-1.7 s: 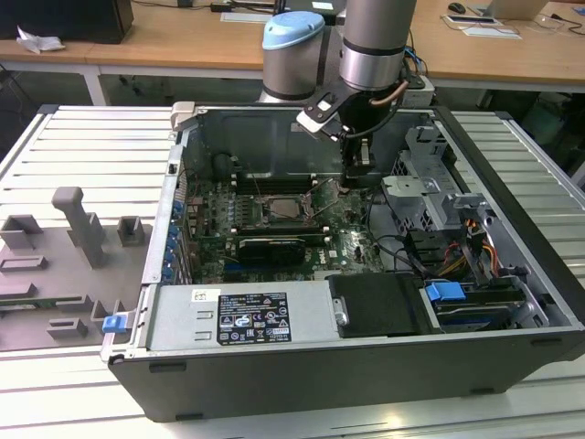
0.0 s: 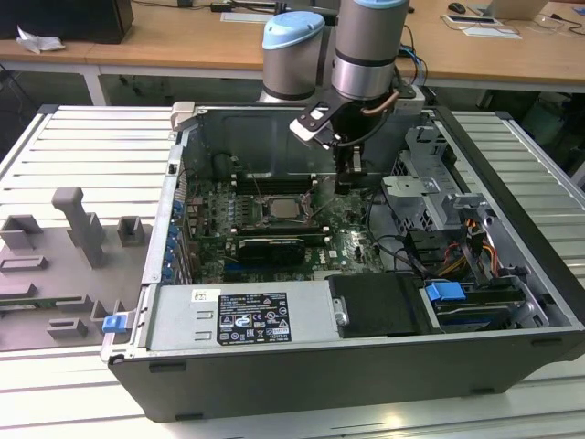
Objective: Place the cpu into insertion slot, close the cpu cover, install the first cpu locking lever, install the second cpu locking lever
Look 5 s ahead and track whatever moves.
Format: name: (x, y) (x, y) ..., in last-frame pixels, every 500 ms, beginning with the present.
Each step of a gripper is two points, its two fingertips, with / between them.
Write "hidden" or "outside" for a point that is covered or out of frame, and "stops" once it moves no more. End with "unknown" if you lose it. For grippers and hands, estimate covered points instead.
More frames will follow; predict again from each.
metal CPU socket cover: (321, 198) (318, 196) (315, 195) (313, 195) (312, 195) (311, 195) (310, 195) (308, 195) (300, 199) (285, 209) (285, 209)
gripper: (341, 193)/(341, 193) (337, 194)/(337, 193) (333, 194)/(333, 193) (331, 194)/(330, 193) (328, 194)/(328, 193) (326, 194)/(326, 194) (325, 194)/(325, 194) (323, 194)/(323, 194) (317, 194)/(317, 194) (314, 194)/(314, 194) (311, 194)/(311, 194)

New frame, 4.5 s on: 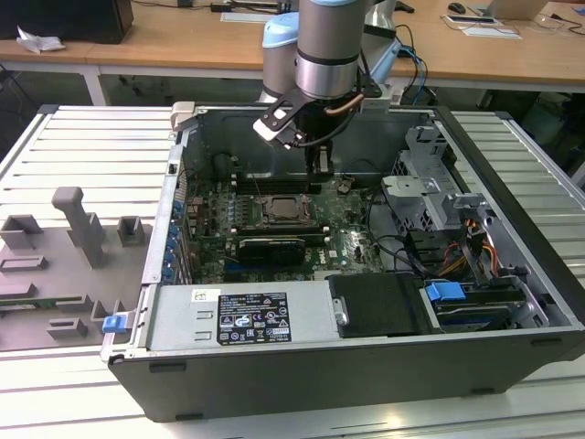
gripper: (314, 194)/(314, 194) (311, 194)/(311, 194) (304, 196)/(303, 196) (298, 196)/(298, 196) (293, 197)/(293, 196) (290, 197)/(290, 196) (291, 190)/(291, 190) (291, 184)/(291, 184) stops

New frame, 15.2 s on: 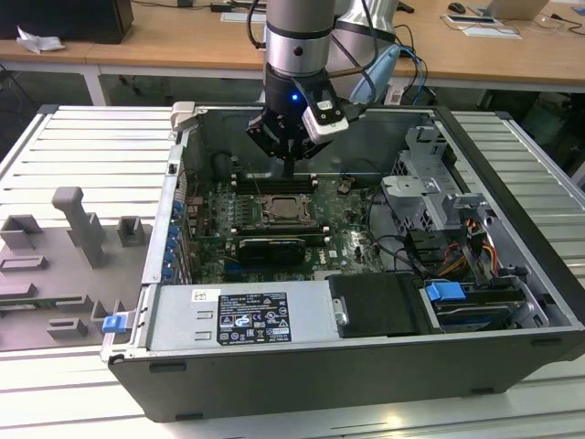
gripper: (289, 178)/(288, 178) (288, 178)/(288, 178) (288, 178)/(288, 178) (288, 178)/(288, 178) (288, 178)/(287, 178) (287, 178)/(287, 178) (286, 178)/(286, 178) (283, 178)/(283, 178) (279, 178)/(279, 178) (275, 178)/(275, 178) (272, 178)/(272, 178)

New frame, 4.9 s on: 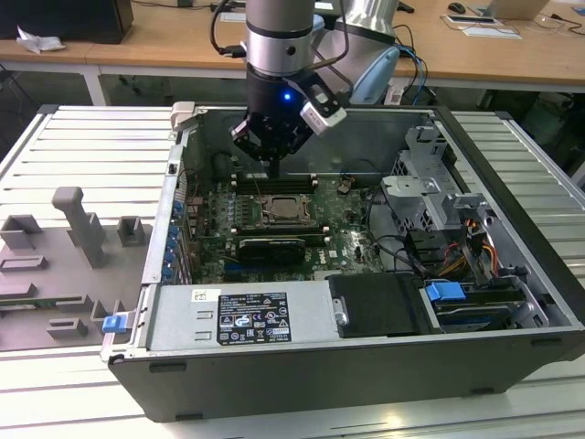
gripper: (273, 178)/(272, 178) (269, 178)/(268, 178) (262, 179)/(262, 179) (261, 179)/(261, 179) (256, 179)/(256, 180) (250, 180)/(249, 180) (248, 182)/(248, 182) (245, 183)/(245, 183) (244, 178)/(244, 178) stops

